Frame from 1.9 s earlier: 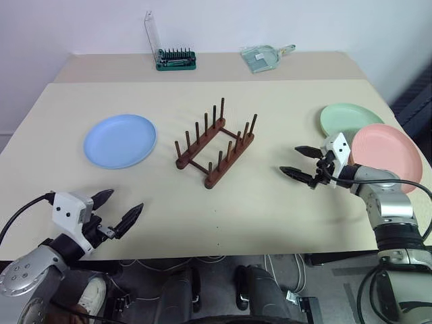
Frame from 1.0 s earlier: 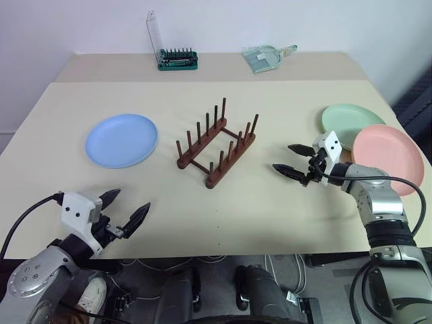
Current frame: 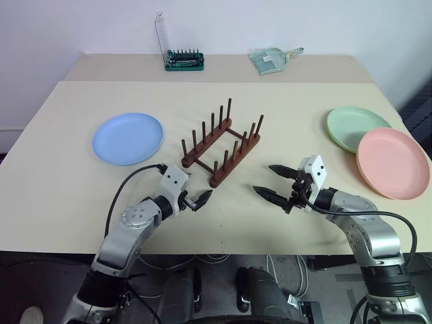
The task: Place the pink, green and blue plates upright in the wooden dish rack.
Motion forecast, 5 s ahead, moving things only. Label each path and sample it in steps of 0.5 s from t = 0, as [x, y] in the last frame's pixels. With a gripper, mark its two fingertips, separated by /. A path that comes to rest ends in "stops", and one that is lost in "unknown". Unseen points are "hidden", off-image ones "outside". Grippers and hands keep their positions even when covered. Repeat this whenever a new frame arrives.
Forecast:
wooden dish rack: [223, 146] [227, 146] [232, 145] [250, 159] [257, 167] [258, 168] [256, 159] [252, 148] [249, 140] stops
left gripper: [190, 174]/[213, 190] [199, 174]/[219, 186] [208, 174]/[224, 182] [221, 181]/[228, 192] [223, 180]/[228, 205] [207, 201]/[209, 212] [205, 192]/[208, 198] [209, 176]/[213, 179] [212, 162]/[216, 164] [219, 174]/[221, 176] [232, 184]/[233, 187]
right gripper: [269, 166]/[253, 187] [272, 168]/[256, 189] [276, 170]/[259, 190] [289, 180]/[272, 201] [295, 187]/[280, 208] [297, 195]/[291, 203] [290, 185]/[287, 189] [282, 171]/[279, 175] [276, 161]/[273, 164] [326, 149]/[306, 165] [361, 163]/[341, 174]

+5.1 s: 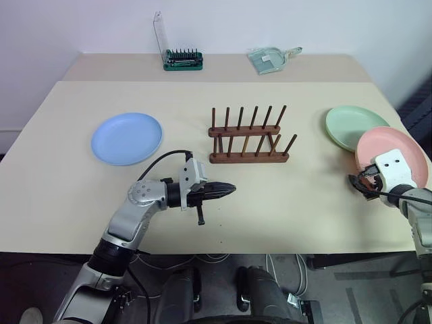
pink plate: [391, 162] [394, 161] [358, 72] [288, 91] [292, 93] [295, 99] [292, 112] [288, 111] stops
green plate: [358, 129] [363, 128] [360, 131] [362, 130] [362, 129] [362, 129] [362, 129] [359, 128] [356, 119] [351, 78] [346, 37]
left gripper: [235, 186]/[236, 189] [232, 189]/[233, 192] [230, 182]/[232, 185] [223, 178]/[225, 181] [221, 178]/[222, 180] [221, 178]/[223, 180] [220, 180]/[221, 182] [220, 179]/[222, 181] stops
right gripper: [367, 167]/[348, 176] [370, 164]/[365, 169] [351, 95]/[336, 101] [307, 97]/[292, 101] [307, 93]/[293, 95] [313, 92]/[301, 92] [333, 84]/[319, 85] [391, 101]/[362, 106] [347, 125]/[329, 135] [350, 86]/[333, 94] [353, 47]/[337, 53]

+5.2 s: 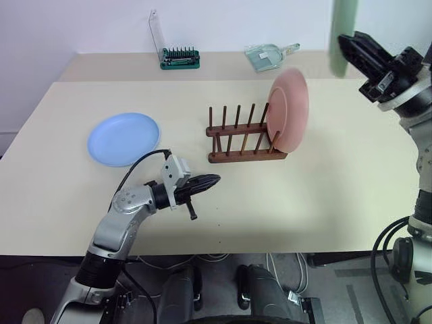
pink plate: [288, 111] [287, 111] [286, 111] [287, 111] [287, 111] [293, 111] [301, 111] stops
green plate: [344, 20] [294, 50] [247, 79] [250, 81] [256, 78] [257, 91] [256, 107] [257, 100] [249, 91] [236, 83] [217, 92]
left gripper: [219, 176]/[221, 178] [213, 177]/[214, 179] [207, 178]/[207, 181] [208, 177]/[209, 180] [209, 175]/[210, 177] [209, 174]/[211, 177] [209, 174]/[211, 177] [203, 166]/[209, 175] [193, 154]/[208, 173] [191, 153]/[207, 171] [171, 141]/[190, 157]
right gripper: [354, 32]/[338, 36] [310, 54]/[296, 58] [267, 80]/[255, 82] [269, 78]/[258, 79] [274, 75]/[263, 76] [273, 79]/[262, 80] [271, 84]/[261, 85] [275, 70]/[261, 77] [275, 73]/[260, 83] [274, 76]/[260, 86] [273, 77]/[259, 87]

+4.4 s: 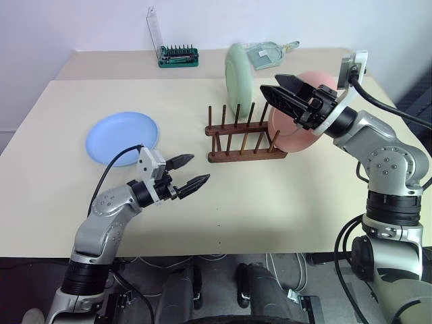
green plate: [240, 81] [220, 90] [201, 100] [191, 105] [185, 101] [167, 92] [160, 94] [157, 63] [189, 53] [213, 76] [220, 97]
blue plate: [122, 139] [122, 139] [122, 139] [123, 138] [120, 138] [119, 139] [114, 144] stops
left gripper: [194, 155]/[210, 174] [175, 143]/[194, 160] [155, 131]/[177, 146] [151, 121]/[174, 134] [171, 117]/[189, 131] [173, 113]/[178, 117] [170, 109]/[175, 113] [170, 82]/[174, 86] [192, 86]/[194, 90] [204, 112]/[204, 116] [203, 130]/[202, 133]
right gripper: [275, 76]/[260, 86] [273, 76]/[259, 87] [272, 77]/[258, 87] [271, 80]/[256, 90] [278, 85]/[262, 94] [282, 87]/[266, 94] [282, 87]/[265, 95] [282, 88]/[265, 96] [280, 86]/[261, 108] [267, 91]/[251, 124] [246, 103]/[241, 142]

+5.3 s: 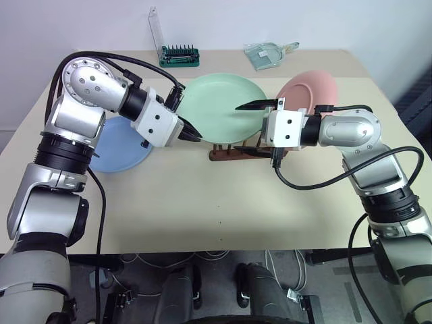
green plate: [222, 108] [227, 96] [233, 80] [239, 70] [249, 74] [255, 77] [253, 78] [256, 91] [257, 106] stops
left gripper: [203, 137]/[201, 141] [220, 100]/[217, 128] [191, 56]/[202, 104] [171, 73]/[188, 120] [183, 119]/[196, 158] [191, 147]/[202, 181] [193, 147]/[204, 181] [193, 147]/[204, 180] [192, 147]/[204, 180] [191, 146]/[204, 178] [111, 115]/[139, 132]
right gripper: [235, 109]/[234, 147] [232, 122]/[231, 138] [234, 114]/[230, 122] [244, 93]/[234, 100] [258, 78]/[247, 81] [265, 69]/[254, 70] [264, 69]/[252, 70] [267, 80]/[255, 80] [266, 78]/[254, 78] [284, 61]/[264, 63] [246, 69]/[229, 106]

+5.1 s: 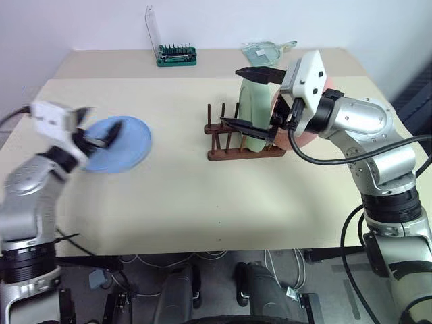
blue plate: [113, 144] [116, 143] [118, 140] [133, 110] [167, 34] [194, 51] [191, 45] [198, 15] [203, 53] [209, 85] [216, 88]
left gripper: [90, 108]/[122, 121] [62, 150]/[75, 151] [83, 145]/[87, 147] [93, 100]/[95, 104] [117, 19]/[119, 24] [143, 28]/[146, 36] [125, 14]/[146, 9] [10, 24]/[62, 14] [128, 122]/[156, 139] [163, 148]/[184, 173] [164, 148]/[186, 171]
right gripper: [236, 72]/[220, 118] [225, 86]/[212, 130] [223, 93]/[211, 137] [222, 85]/[209, 130] [212, 56]/[201, 108] [193, 75]/[190, 112] [187, 96]/[188, 102] [193, 59]/[186, 65] [213, 59]/[202, 64] [215, 71]/[205, 73] [222, 67]/[212, 68]

